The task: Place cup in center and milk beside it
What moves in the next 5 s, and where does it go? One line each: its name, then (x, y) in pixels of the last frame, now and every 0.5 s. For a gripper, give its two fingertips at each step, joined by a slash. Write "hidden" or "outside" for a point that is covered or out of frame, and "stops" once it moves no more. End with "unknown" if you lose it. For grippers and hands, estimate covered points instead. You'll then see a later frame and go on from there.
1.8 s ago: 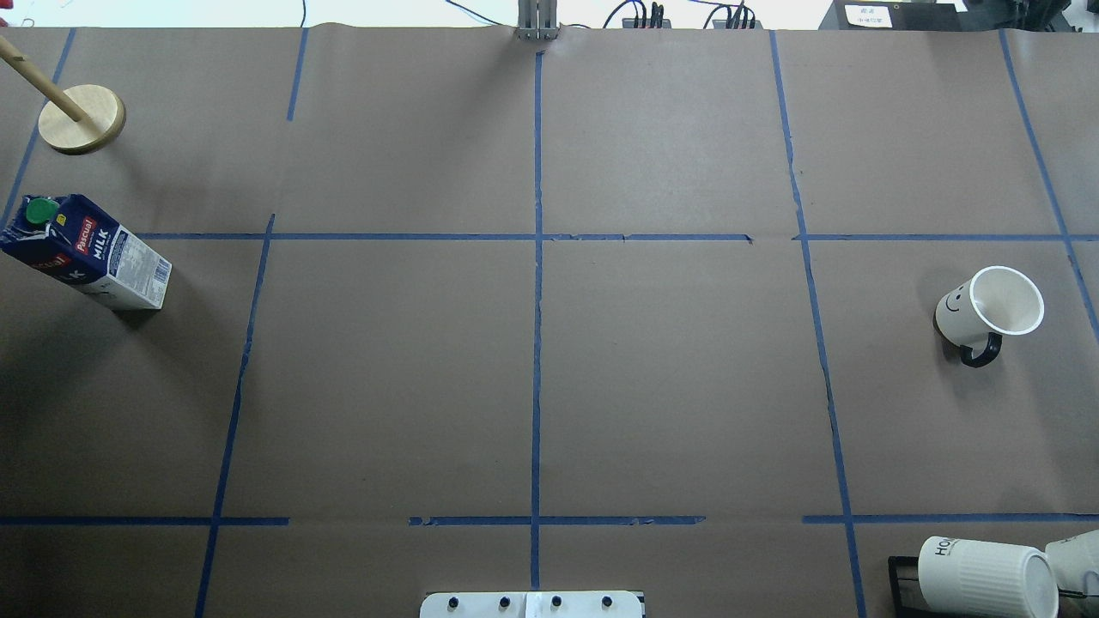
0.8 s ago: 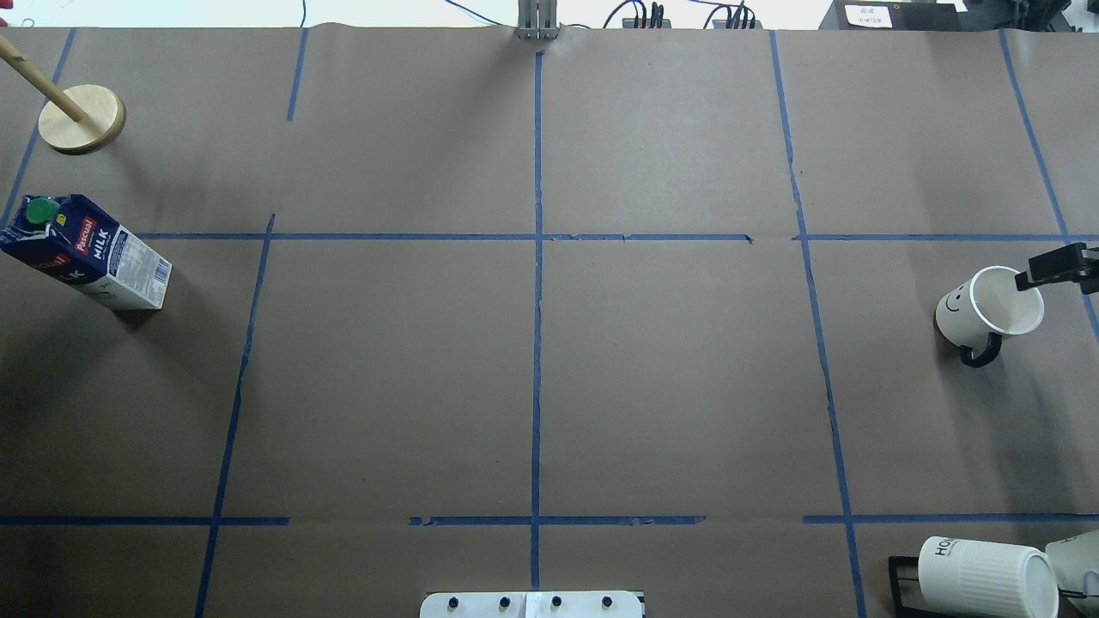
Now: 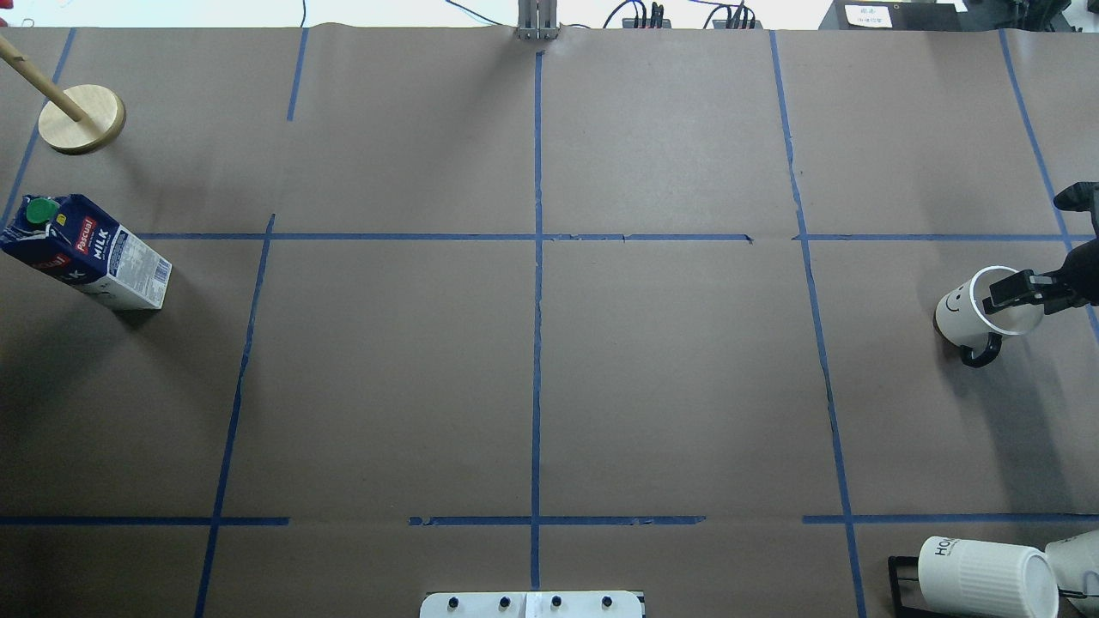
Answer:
white mug with black handle: (989, 312) (976, 306) (898, 264) (795, 228) (651, 223) (582, 242) (576, 254) (572, 266) stops
robot's right gripper: (987, 307)/(1043, 308) (999, 311)/(1012, 311) (965, 284)/(968, 284) (817, 226)/(819, 225) (678, 217)/(680, 216) (611, 239)/(613, 239) (602, 260)/(605, 260) (588, 264)/(610, 262) (598, 194)/(664, 194) (763, 133)/(830, 130) (976, 149)/(1038, 135)

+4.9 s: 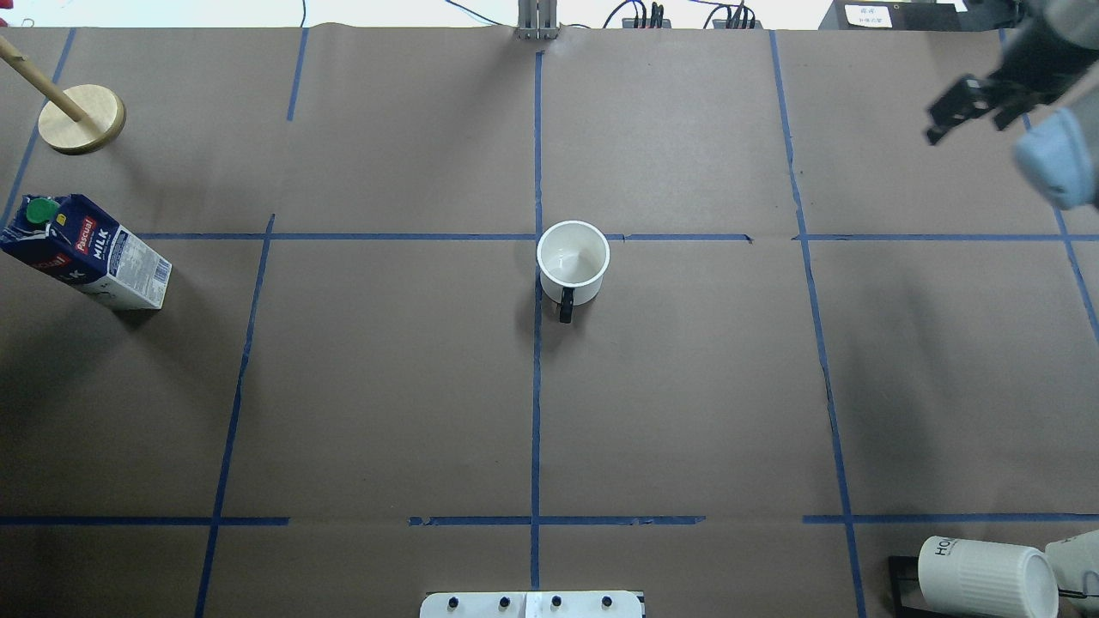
blue and white milk carton: (88, 252) (88, 252) (88, 252) (88, 252) (88, 252) (88, 252) (101, 242) (134, 217) (167, 193) (282, 205) (405, 221)
robot's left gripper: outside outside outside outside outside/(23, 212) outside/(66, 217) (15, 229)/(83, 231) (51, 226)/(87, 228) (121, 172)/(153, 173) (325, 193)/(358, 190) (442, 210)/(475, 208)
robot's right gripper: (927, 140)/(990, 127) outside outside outside stops

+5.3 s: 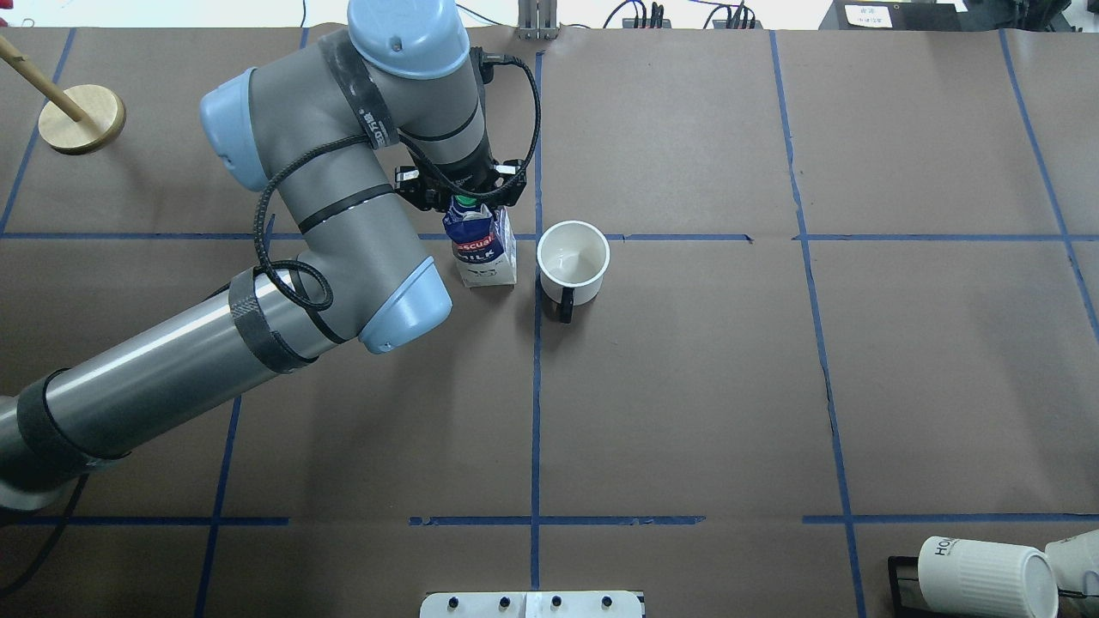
robot's left gripper: (457, 217)/(491, 216) (464, 228)/(502, 226) (454, 225)/(519, 223) (409, 198)/(485, 201) (176, 162)/(249, 179) outside outside outside outside outside outside

